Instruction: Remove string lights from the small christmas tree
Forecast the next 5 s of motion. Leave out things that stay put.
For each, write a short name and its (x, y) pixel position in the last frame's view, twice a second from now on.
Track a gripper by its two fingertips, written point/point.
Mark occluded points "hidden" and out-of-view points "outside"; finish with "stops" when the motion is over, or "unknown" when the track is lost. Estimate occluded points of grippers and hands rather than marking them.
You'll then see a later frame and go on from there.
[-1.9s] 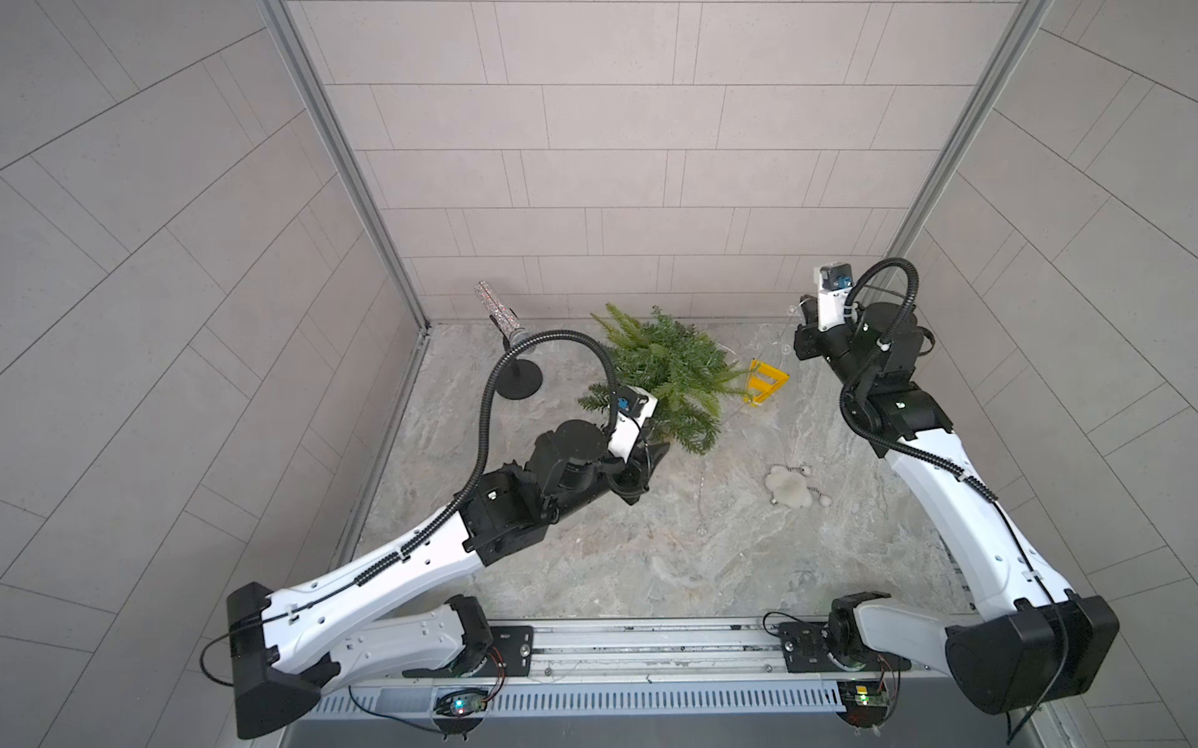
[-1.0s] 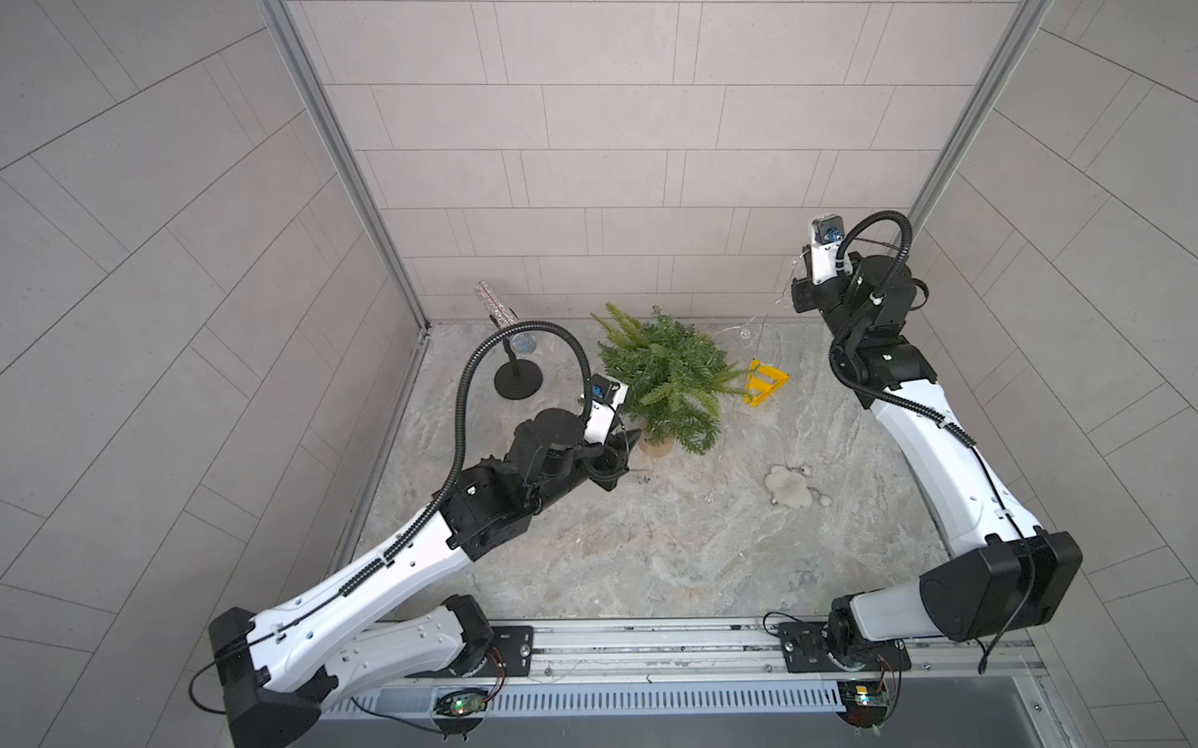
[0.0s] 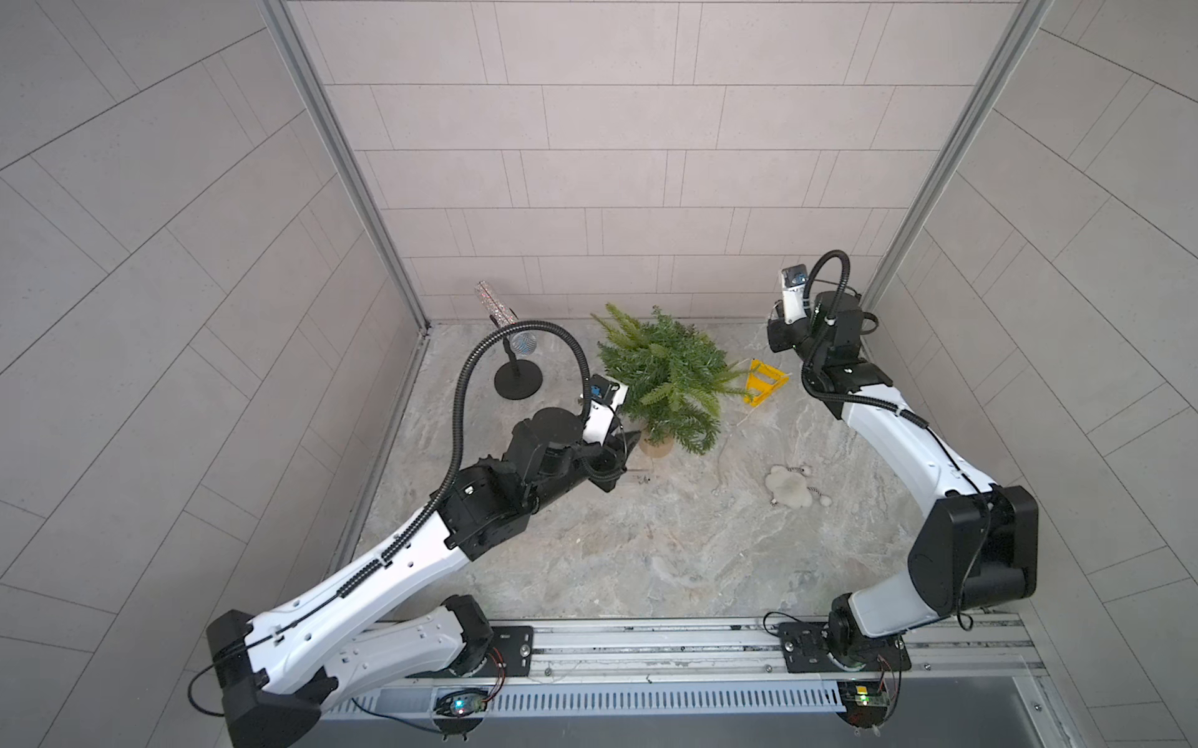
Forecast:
left gripper: (640, 432)/(633, 426) (642, 424)/(632, 418) (637, 418)/(628, 413) stops
right gripper: (769, 327)/(771, 322) (763, 278)/(765, 272) (756, 264)/(758, 259) (777, 271)/(779, 265) (793, 316)/(795, 311) (809, 354)/(811, 346) (808, 375)/(811, 365) (780, 377)/(785, 366) (751, 379)/(760, 366) (737, 385)/(745, 372) (727, 392)/(734, 380)

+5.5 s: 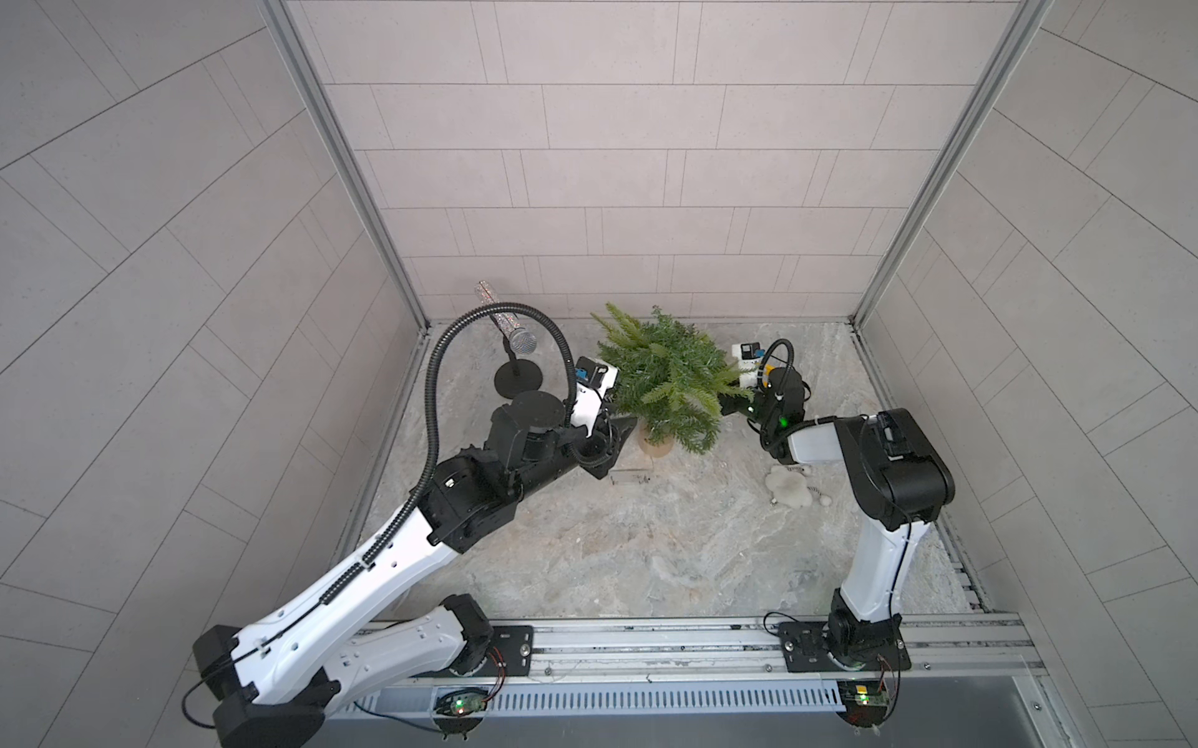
thin wire string lights: (693, 393) (693, 391) (693, 383) (698, 377) (700, 374) (703, 373) (708, 371) (706, 366) (701, 362) (712, 367) (721, 373)
left gripper: (638, 417)/(627, 406) (638, 413)/(629, 404) (638, 413)/(629, 404) (658, 395)/(649, 384) (691, 365)/(682, 353) (700, 346)/(691, 340) (691, 357)/(683, 350) (690, 361)/(683, 353) stops
right gripper: (717, 398)/(723, 387) (730, 400)/(736, 381) (734, 357)/(736, 350) (747, 341)/(749, 335) (753, 335)/(755, 329) (757, 334)/(759, 329) (770, 333)/(772, 328) (763, 319)/(764, 314) (745, 310)/(748, 304) (779, 325)/(781, 319) (802, 341)/(803, 335)

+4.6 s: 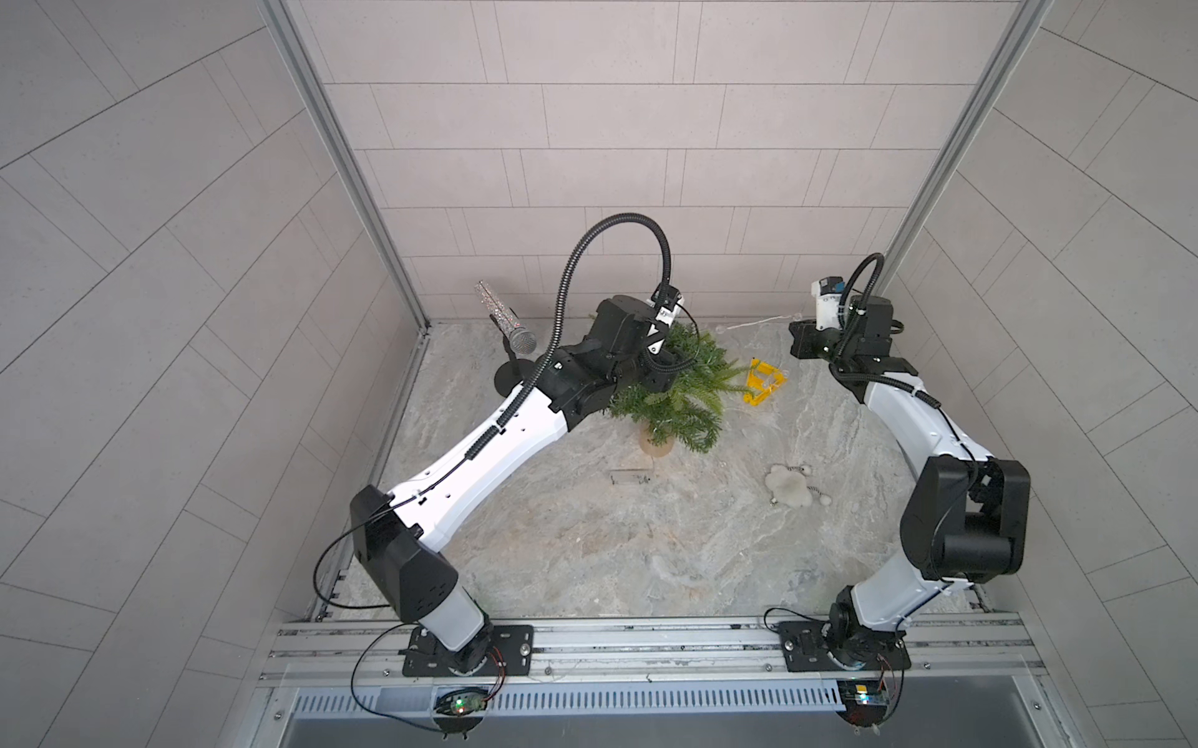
thin wire string lights: (715, 368) (723, 374) (732, 374) (738, 372) (741, 372) (739, 374) (734, 378) (734, 378) (730, 378) (721, 383) (711, 393)
right gripper: (788, 329)/(790, 324) (805, 344)/(807, 338) (827, 346)/(829, 338) (839, 316)/(842, 310) (848, 309)/(852, 303) (842, 309)/(846, 303) (841, 320)/(844, 314) (853, 313)/(859, 304) (852, 297)/(859, 288) (837, 305)/(844, 299) (816, 368)/(822, 361)

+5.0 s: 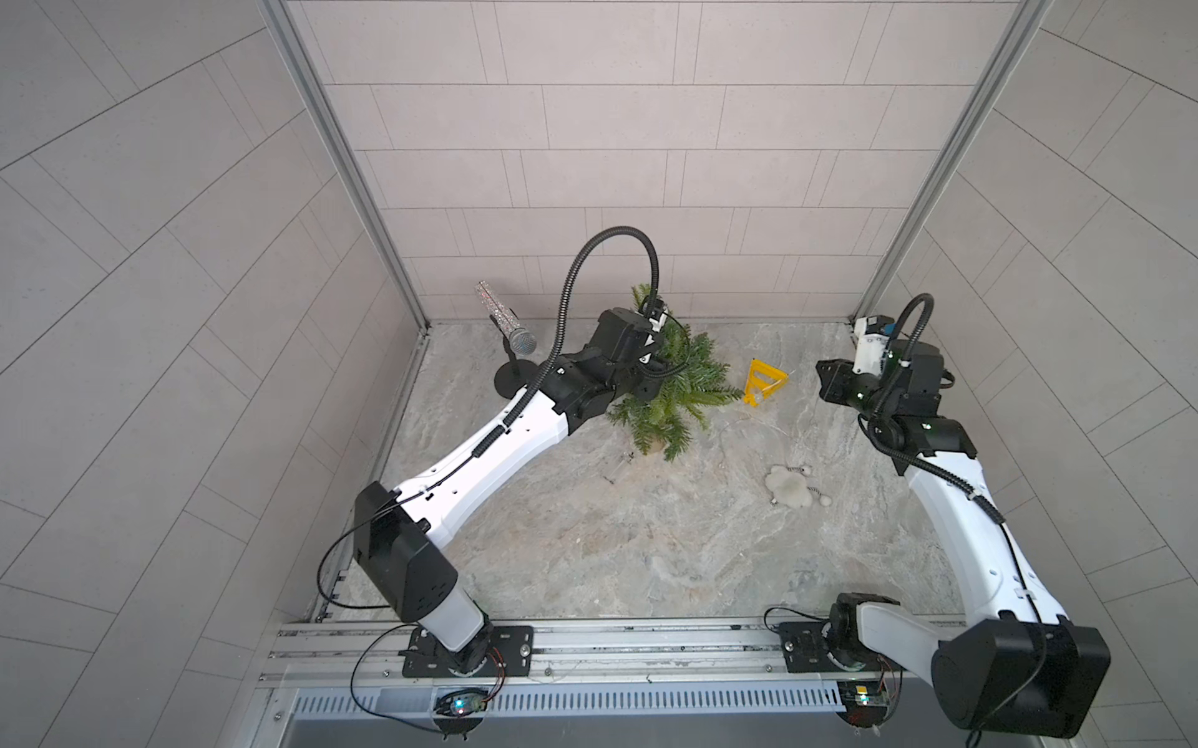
thin wire string lights: (711, 393) (701, 398) stops
right gripper: (816, 368)/(822, 361) (757, 382)/(764, 374) (728, 381)/(735, 373) (722, 374)/(728, 364) (728, 373)/(738, 359) (724, 383)/(737, 365) (726, 370)/(732, 365) (736, 352)/(741, 346) (745, 348)/(751, 343) (755, 356)/(758, 350) (760, 363)/(763, 357)

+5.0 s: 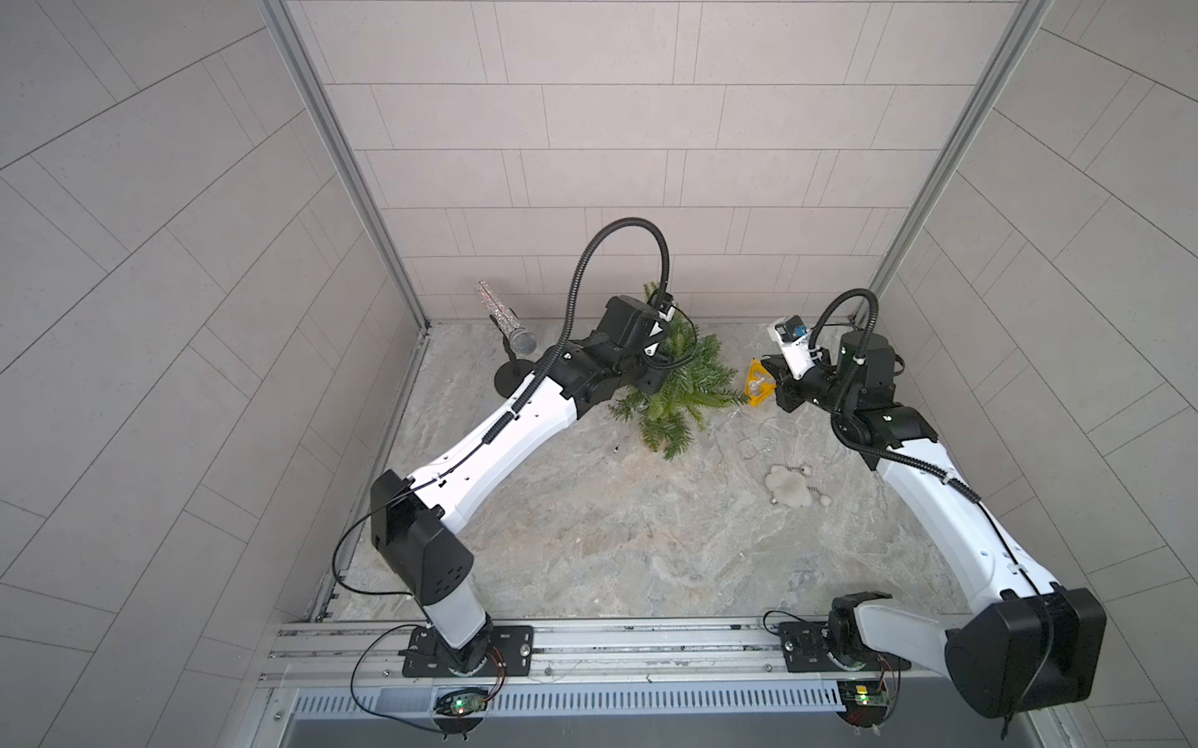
thin wire string lights: (693, 396) (690, 398) (685, 398) (681, 406) (683, 408) (682, 412) (680, 416) (679, 416) (677, 419) (676, 424) (677, 444)
left gripper: (672, 368)/(665, 361) (673, 367)/(666, 359) (676, 365)/(668, 357) (678, 363)/(670, 355) (678, 363)/(670, 355) (678, 362)/(670, 354) (677, 357)/(670, 349) (671, 352)/(663, 344) (658, 353)/(647, 343) (628, 393)/(617, 379) (653, 459)/(640, 417)
right gripper: (760, 363)/(764, 357) (753, 367)/(756, 362) (739, 359)/(743, 355) (736, 389)/(739, 383) (749, 381)/(752, 376) (747, 391)/(751, 385) (740, 413)/(744, 408) (743, 421)/(747, 415) (738, 422)/(740, 417) (734, 426)/(736, 420) (718, 454)/(720, 450)

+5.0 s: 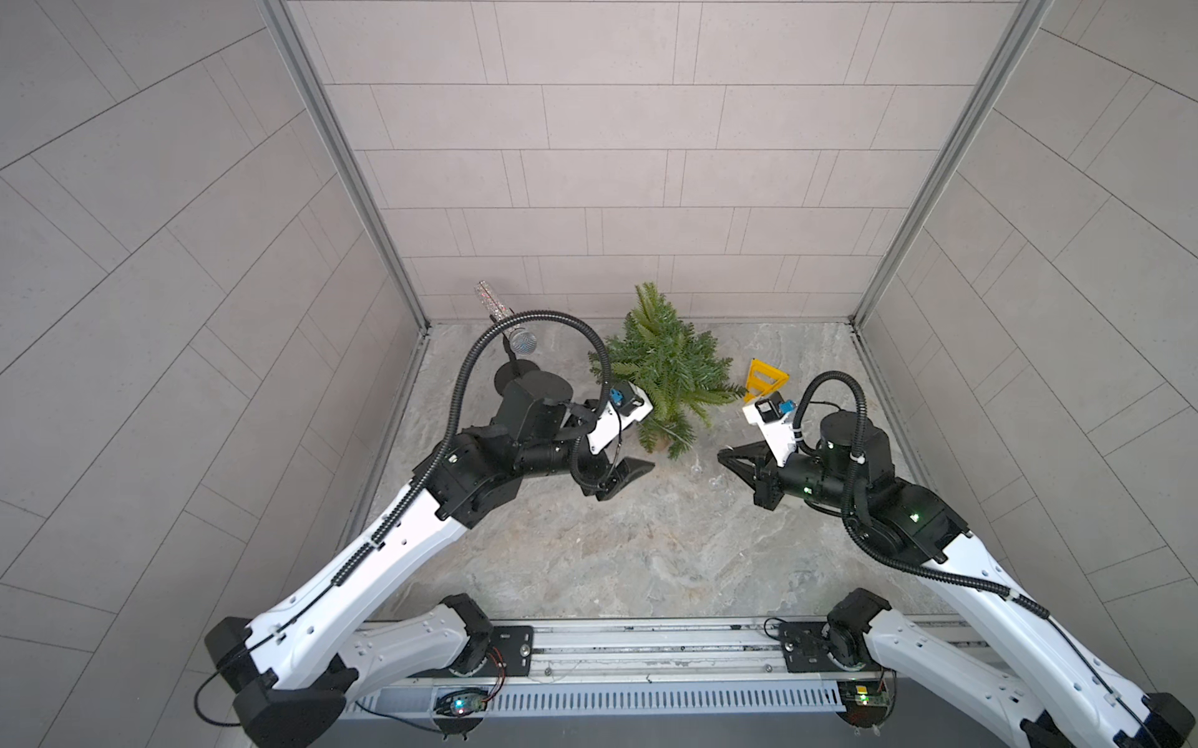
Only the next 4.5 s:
thin wire string lights: (678, 445) (685, 462) (686, 468) (681, 471) (673, 466) (649, 448) (625, 430) (595, 435) (567, 464) (565, 520)
left gripper: (655, 464)/(642, 419) (698, 466)/(685, 428) (702, 463)/(692, 439) (694, 470)/(689, 445) (688, 447)/(682, 441) (656, 417)/(650, 412) (623, 388)/(618, 382) (590, 380)/(585, 374) (568, 401)/(561, 396) (593, 481)/(578, 477)
right gripper: (717, 456)/(719, 453) (708, 467)/(709, 462) (700, 471)/(702, 467) (694, 471)/(696, 466) (694, 470)/(697, 463) (689, 462)/(699, 448) (685, 454)/(701, 434) (684, 451)/(702, 428) (695, 448)/(713, 428) (741, 438)/(767, 424)

